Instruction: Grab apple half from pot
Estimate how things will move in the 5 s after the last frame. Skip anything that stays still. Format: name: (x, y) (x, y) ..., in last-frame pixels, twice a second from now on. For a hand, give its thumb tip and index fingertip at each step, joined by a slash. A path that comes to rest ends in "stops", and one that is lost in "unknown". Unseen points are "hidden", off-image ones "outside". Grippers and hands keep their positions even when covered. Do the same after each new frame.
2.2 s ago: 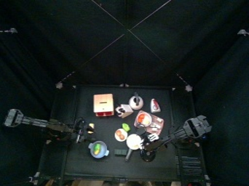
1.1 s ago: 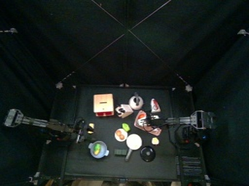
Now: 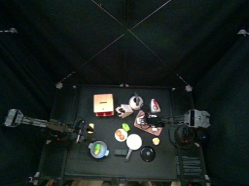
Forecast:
hand on the right: (142, 117)/(137, 121) (143, 117)/(138, 122) (147, 120)/(142, 123) (146, 120)/(141, 123) (146, 120)/(141, 123) (145, 120)/(140, 123) (145, 120)/(140, 123) stops

